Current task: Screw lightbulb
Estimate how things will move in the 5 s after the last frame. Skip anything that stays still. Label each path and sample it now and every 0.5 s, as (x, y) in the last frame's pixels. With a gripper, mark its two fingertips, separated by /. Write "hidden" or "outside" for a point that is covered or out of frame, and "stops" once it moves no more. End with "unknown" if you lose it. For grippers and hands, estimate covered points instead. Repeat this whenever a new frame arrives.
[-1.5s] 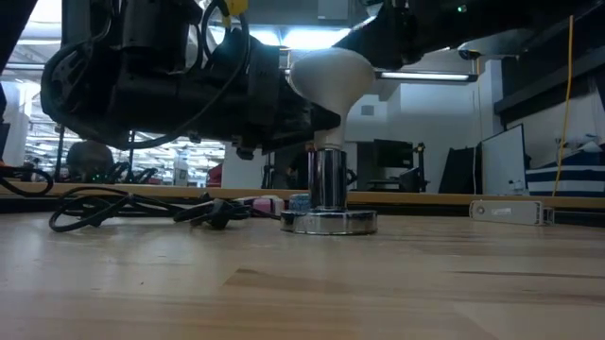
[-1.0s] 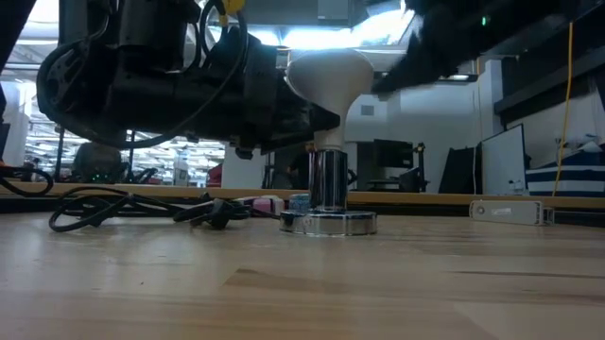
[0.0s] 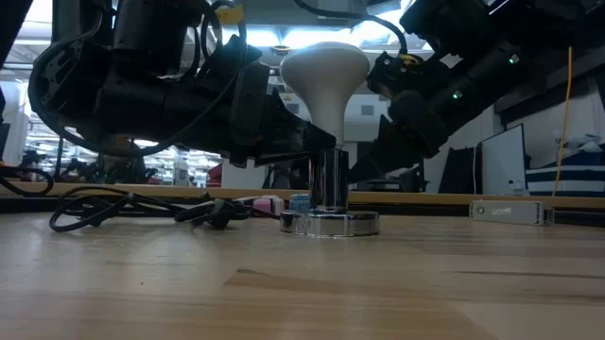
robot's left gripper: (324, 149)/(333, 143) (324, 148)/(333, 140) (324, 149)/(333, 143) (324, 149)/(333, 143) (324, 150)/(333, 145) (324, 150)/(333, 144) (324, 150)/(334, 146) (324, 155)/(336, 146) (325, 145)/(338, 135) (327, 128)/(340, 114) (343, 132)/(358, 120)
robot's right gripper: (348, 163)/(351, 164) (348, 163)/(351, 164) (362, 140)/(365, 139) (364, 37)/(369, 43) (334, 39)/(338, 47) (333, 34)/(336, 44) (333, 34)/(336, 44) (333, 33)/(336, 43) (334, 31)/(335, 41) (336, 39)/(337, 48) (336, 40)/(337, 49)

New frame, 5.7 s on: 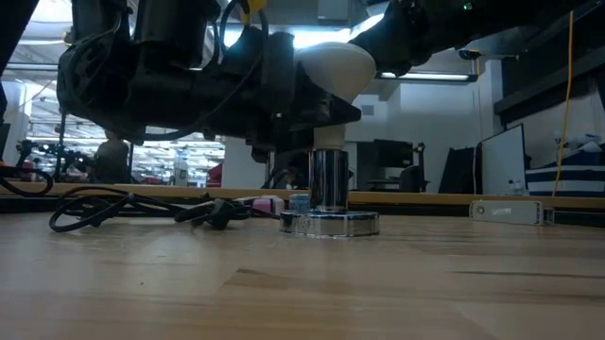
chrome lamp base with socket: (330, 199) (330, 199) (329, 199) (329, 199) (329, 199) (329, 199) (329, 199) (330, 199) (328, 199) (321, 196) (316, 196)
robot's left gripper: (343, 130)/(358, 112) (329, 127)/(342, 108) (336, 134)/(349, 115) (334, 156)/(348, 140) (336, 135)/(349, 116) (338, 130)/(346, 119) (339, 132)/(346, 122) (339, 132)/(347, 122) (339, 132)/(346, 122) (339, 133)/(347, 123) (338, 140)/(346, 132)
robot's right gripper: (336, 40)/(337, 49) (337, 42)/(338, 50) (336, 41)/(338, 50) (336, 41)/(337, 50) (336, 41)/(337, 50) (336, 43)/(338, 51) (338, 40)/(340, 47) (368, 51)/(368, 53) (375, 168)/(376, 165) (361, 206)/(363, 203) (366, 189)/(366, 193)

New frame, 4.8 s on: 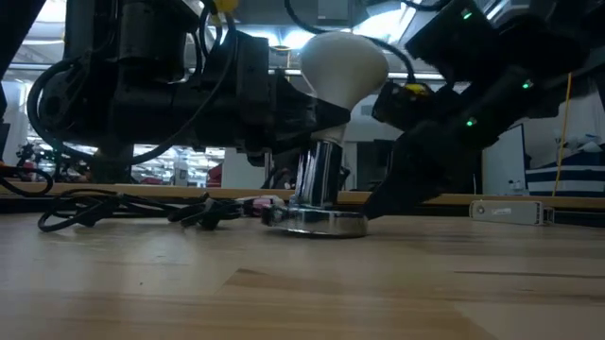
white lightbulb: (340, 85) (345, 94) (346, 94) (337, 92) (327, 90) (320, 89) stops
black power cord: (147, 210) (159, 209) stops
robot's left gripper: (339, 136)/(347, 128) (338, 140)/(346, 132) (338, 139)/(346, 131) (337, 138)/(346, 130) (338, 138)/(346, 129) (337, 142)/(346, 134) (336, 142)/(346, 133) (336, 147)/(346, 138) (336, 148)/(346, 139) (336, 147)/(345, 137) (334, 153)/(346, 138)
robot's right gripper: (362, 199)/(362, 199) (364, 178)/(365, 181) (390, 103)/(395, 104) (373, 75)/(379, 79) (363, 58)/(369, 64) (358, 74)/(363, 80) (359, 74)/(364, 78) (357, 21)/(364, 29) (319, 18)/(327, 26) (317, 27)/(324, 35) (318, 29)/(325, 36)

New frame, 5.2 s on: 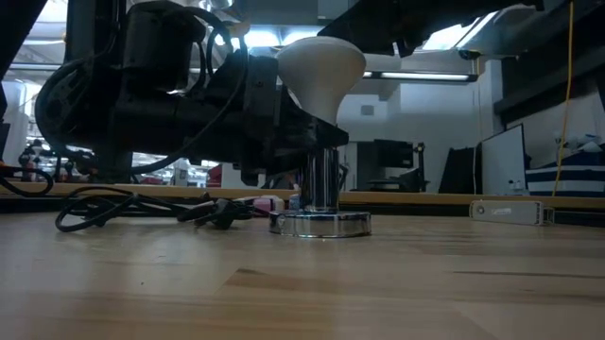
chrome lamp base with socket: (320, 197) (318, 198) (316, 198) (311, 198) (311, 198) (310, 198) stops
robot's left gripper: (334, 153)/(346, 139) (334, 138)/(348, 121) (326, 145)/(342, 128) (262, 141)/(269, 119) (287, 131)/(295, 108) (306, 123)/(317, 103) (310, 120)/(321, 101) (309, 131)/(321, 114) (309, 136)/(321, 110) (317, 144)/(330, 124) (316, 151)/(328, 131)
robot's right gripper: (318, 29)/(325, 37) (318, 30)/(325, 37) (318, 31)/(325, 38) (318, 31)/(325, 38) (318, 31)/(325, 38) (319, 32)/(326, 39) (309, 34)/(318, 42) stops

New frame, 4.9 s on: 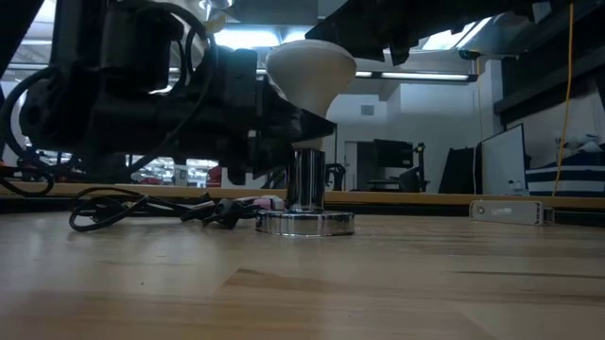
robot's left gripper: (319, 147)/(332, 127) (314, 139)/(326, 118) (315, 132)/(325, 113) (315, 129)/(322, 119) (315, 128)/(321, 117) (315, 130)/(321, 119) (315, 129)/(321, 119) (315, 129)/(321, 119) stops
robot's right gripper: (306, 33)/(314, 41) (306, 33)/(314, 41) (306, 33)/(314, 41) (305, 31)/(314, 40) (311, 5)/(320, 11) (360, 69)/(366, 70) (338, 174)/(345, 171) (339, 194)/(346, 191) (330, 182)/(336, 185) (330, 185)/(336, 185) (359, 170)/(360, 170)

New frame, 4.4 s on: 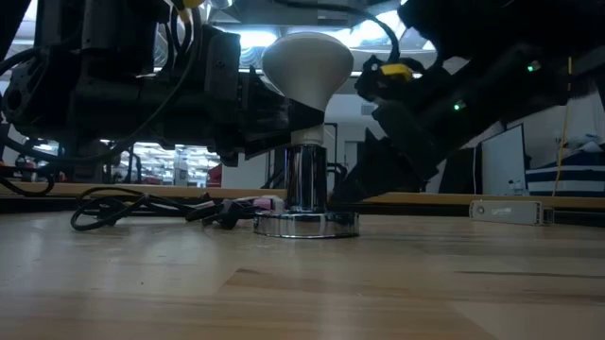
white lightbulb: (307, 85) (307, 85) (307, 85) (309, 85) (317, 88) (322, 89) (322, 87) (319, 84) (309, 80) (303, 77) (301, 74)
chrome lamp base with socket: (306, 197) (306, 197) (306, 197) (304, 197) (293, 197) (286, 196) (287, 197) (290, 197) (294, 197) (298, 198) (300, 198)
black power cord: (166, 209) (166, 209) (166, 209) (169, 208) (185, 207) (203, 205) (213, 205) stops
robot's left gripper: (314, 132)/(320, 122) (314, 134)/(320, 124) (314, 133)/(320, 123) (314, 133)/(320, 123) (314, 134)/(320, 124) (312, 136)/(319, 127) (311, 134)/(317, 124) (310, 141)/(316, 132) (310, 140)/(316, 130) (309, 142)/(316, 133) (304, 147)/(309, 138)
robot's right gripper: (330, 183)/(338, 183) (357, 167)/(357, 167) (365, 182)/(365, 182) (343, 205)/(343, 205) (343, 213)/(343, 213) (335, 183)/(335, 183) (344, 190)/(345, 190) (351, 116)/(351, 116) (329, 78)/(329, 78) (313, 98)/(313, 98) (330, 159)/(330, 159)

